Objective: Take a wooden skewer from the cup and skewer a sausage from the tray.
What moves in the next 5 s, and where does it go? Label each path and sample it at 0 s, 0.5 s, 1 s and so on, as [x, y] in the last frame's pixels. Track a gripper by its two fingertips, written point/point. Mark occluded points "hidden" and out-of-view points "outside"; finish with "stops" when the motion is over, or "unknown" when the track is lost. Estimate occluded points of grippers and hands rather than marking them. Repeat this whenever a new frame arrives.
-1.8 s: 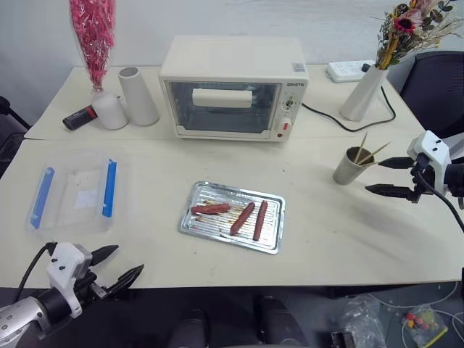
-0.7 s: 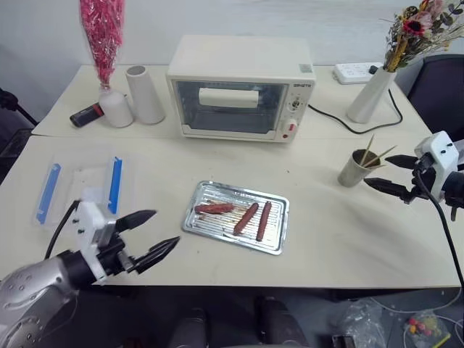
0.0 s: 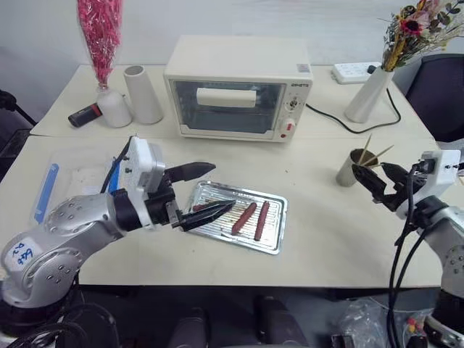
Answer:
wooden skewer: [365, 170] [365, 170] [356, 166] [364, 135] [302, 135] [249, 146] [244, 145] [243, 144] [222, 149] [202, 168] [194, 188]
metal cup: [357, 168] [357, 168] [347, 168] [343, 167] [346, 166] stops
left gripper: [216, 166]/[236, 201] [220, 160]/[239, 195] [219, 160]/[239, 194] [218, 159]/[236, 195] [220, 152]/[239, 190] [229, 135]/[251, 172] [238, 129]/[257, 158] [243, 136]/[253, 149] [219, 149]/[223, 153] [197, 168]/[200, 173] [191, 187]/[193, 193]
right gripper: [352, 165]/[381, 162] [356, 163]/[370, 164] [365, 158]/[370, 156] [378, 125]/[381, 121] [320, 117]/[323, 114] [273, 123]/[276, 120] [269, 122]/[272, 119] [267, 120]/[270, 117] [262, 139]/[270, 134] [260, 183]/[273, 172] [257, 224]/[274, 207]

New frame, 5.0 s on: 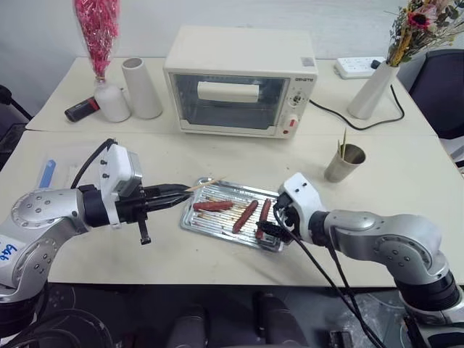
wooden skewer: [194, 188] [198, 184] [202, 180] [201, 179] [201, 179] [202, 177] [204, 179] [208, 202] [214, 216] [218, 217] [216, 220]
red sausage: [263, 219] [266, 217] [269, 215] [268, 213] [266, 210] [265, 211] [267, 201] [275, 204] [276, 210] [271, 217] [270, 218]
left gripper: [191, 187]/[193, 193] [194, 183]/[196, 189] [198, 180]/[200, 186] [197, 179]/[200, 184] [198, 178]/[201, 184] [199, 176]/[202, 182] [199, 179]/[202, 185] [198, 200]/[200, 207] [201, 213]/[202, 220] [204, 214]/[206, 222] [203, 217]/[204, 224]
right gripper: [257, 224]/[274, 207] [259, 225]/[274, 210] [261, 227]/[274, 212] [262, 223]/[272, 213] [257, 218]/[267, 208] [257, 213]/[265, 206] [258, 202]/[262, 194] [268, 208]/[269, 198] [271, 217]/[270, 206] [267, 225]/[265, 214] [266, 226]/[264, 215]

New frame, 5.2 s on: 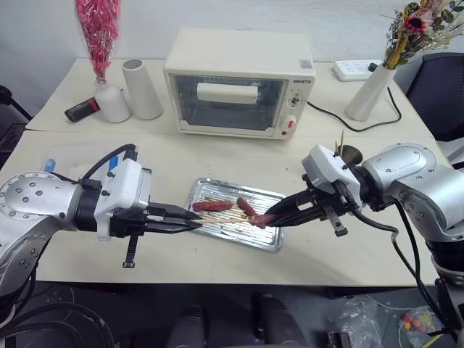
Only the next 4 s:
wooden skewer: [215, 221] [217, 221] [223, 218] [167, 202] [111, 187] [56, 182] [54, 186] [78, 199] [81, 197]
red sausage: [270, 218] [269, 219] [260, 217] [194, 191] [129, 166] [68, 154] [68, 164] [92, 175] [96, 173]
left gripper: [202, 217]/[203, 225] [204, 217]/[204, 225] [208, 214]/[209, 221] [154, 204]/[157, 209] [100, 194]/[106, 196] [49, 194]/[56, 194] [46, 196]/[54, 197] [7, 186]/[59, 192] [32, 196]/[75, 217]
right gripper: [266, 225]/[265, 214] [264, 226]/[262, 215] [255, 225]/[254, 213] [253, 204]/[252, 191] [251, 184]/[250, 169] [250, 165]/[250, 148] [251, 160]/[251, 144] [252, 166]/[252, 138] [302, 167]/[303, 133]

